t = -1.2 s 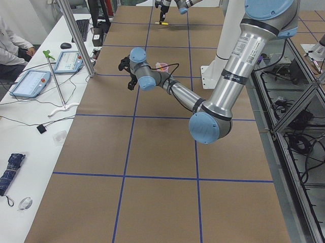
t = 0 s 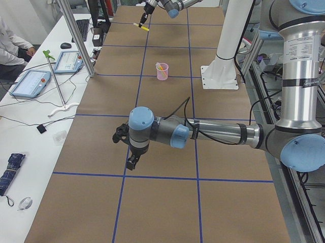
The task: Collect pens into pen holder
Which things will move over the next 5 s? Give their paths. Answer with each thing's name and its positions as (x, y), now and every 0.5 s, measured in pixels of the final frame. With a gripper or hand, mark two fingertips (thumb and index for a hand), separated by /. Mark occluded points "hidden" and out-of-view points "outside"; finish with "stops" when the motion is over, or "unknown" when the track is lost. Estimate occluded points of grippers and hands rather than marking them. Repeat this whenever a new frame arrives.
yellow pen: (141, 27) (146, 36) (150, 45) (154, 51) (156, 55) (159, 58) (160, 62) (161, 66) stops
human hand on the right: (32, 52)/(35, 53) (32, 52)/(35, 53) (32, 52)/(35, 53) (32, 52)/(35, 53) (32, 52)/(35, 53) (32, 52)/(35, 53) (32, 52)/(35, 53) (32, 52)/(35, 53) (27, 45)/(29, 45) (16, 31)/(18, 29) (6, 18)/(6, 14)
robot's left gripper: (133, 168)/(143, 152) (153, 187)/(160, 170) (156, 189)/(162, 171) (158, 188)/(165, 171) (158, 188)/(165, 170) (158, 188)/(165, 170) (158, 188)/(165, 170) (160, 189)/(166, 171) (166, 192)/(172, 174) (168, 178)/(172, 159) (168, 176)/(171, 158)
robot's right gripper: (139, 28)/(139, 28) (140, 36)/(140, 36) (147, 46)/(147, 46) (154, 51)/(154, 51) (155, 56)/(155, 55) (157, 58)/(157, 57) (158, 59)/(158, 55) (150, 57)/(151, 52) (140, 45)/(142, 40) (138, 26)/(138, 22) (146, 11)/(145, 6)

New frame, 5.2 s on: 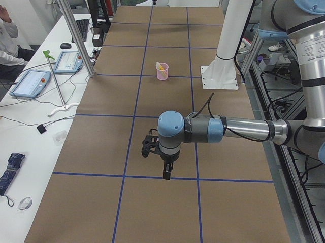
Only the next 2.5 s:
human hand on the right: (1, 12)/(1, 6) (5, 13)/(6, 7) (10, 14)/(11, 9) (14, 15)/(16, 9) (19, 16)/(20, 10) (23, 17)/(24, 11)
robot's right gripper: (154, 6)/(153, 2) (169, 3)/outside stops

